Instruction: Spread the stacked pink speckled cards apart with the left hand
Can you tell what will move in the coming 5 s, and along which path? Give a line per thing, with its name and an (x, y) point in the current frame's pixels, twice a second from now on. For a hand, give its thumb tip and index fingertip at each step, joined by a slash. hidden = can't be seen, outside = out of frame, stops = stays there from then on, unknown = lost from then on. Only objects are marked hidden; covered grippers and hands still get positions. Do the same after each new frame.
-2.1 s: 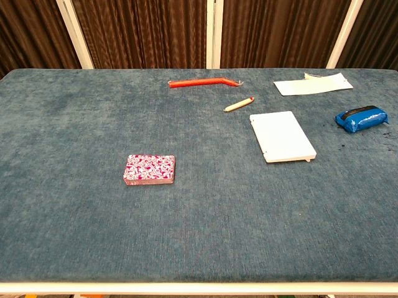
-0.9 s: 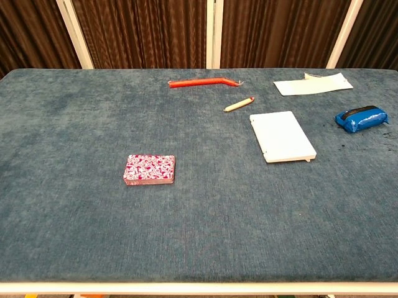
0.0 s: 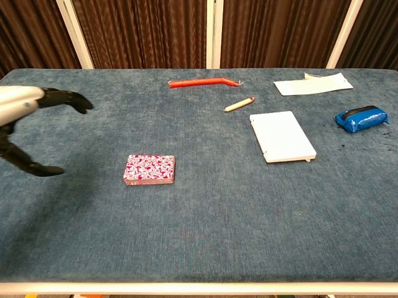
pink speckled card packet: (150, 168) (150, 168) (150, 168) (150, 168) (150, 168) (150, 168) (151, 167) (151, 166) (147, 159) (127, 134) (96, 123)
left robot hand: (63, 171)/(93, 107) (119, 182)/(143, 124) (134, 186)/(153, 135) (142, 183)/(158, 137) (146, 184)/(161, 141) (147, 182)/(159, 143) (148, 180)/(158, 144) (149, 179)/(158, 146) (146, 172)/(152, 140) (125, 147)/(130, 116) (94, 134)/(97, 104)

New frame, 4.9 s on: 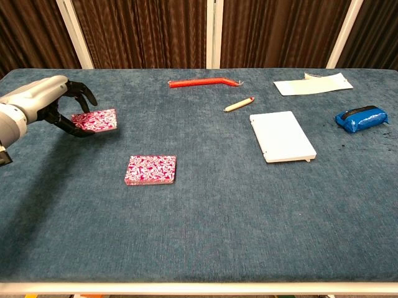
pink speckled card packet: (95, 121) (102, 131) stops
pink speckled card packet: (151, 169) (151, 169) (151, 169) (151, 169) (151, 169) (151, 169) (151, 169) (151, 169) (152, 169) (152, 168) (154, 156)
left robot hand: (94, 133)/(96, 105) (95, 136)/(100, 100) (124, 153)/(137, 109) (148, 177)/(159, 131) (150, 181)/(159, 136) (146, 184)/(155, 139) (149, 183)/(157, 139) (151, 183)/(159, 142) (152, 182)/(158, 146) (152, 181)/(157, 148) (155, 169)/(158, 137)

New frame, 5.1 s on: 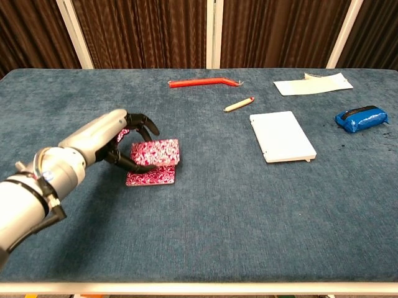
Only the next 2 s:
pink speckled card packet: (155, 153) (167, 124) (174, 126) (176, 141) (176, 141)
left robot hand: (155, 166)/(158, 135) (169, 137)/(170, 107) (175, 137)/(176, 106) (169, 132)/(169, 79) outside

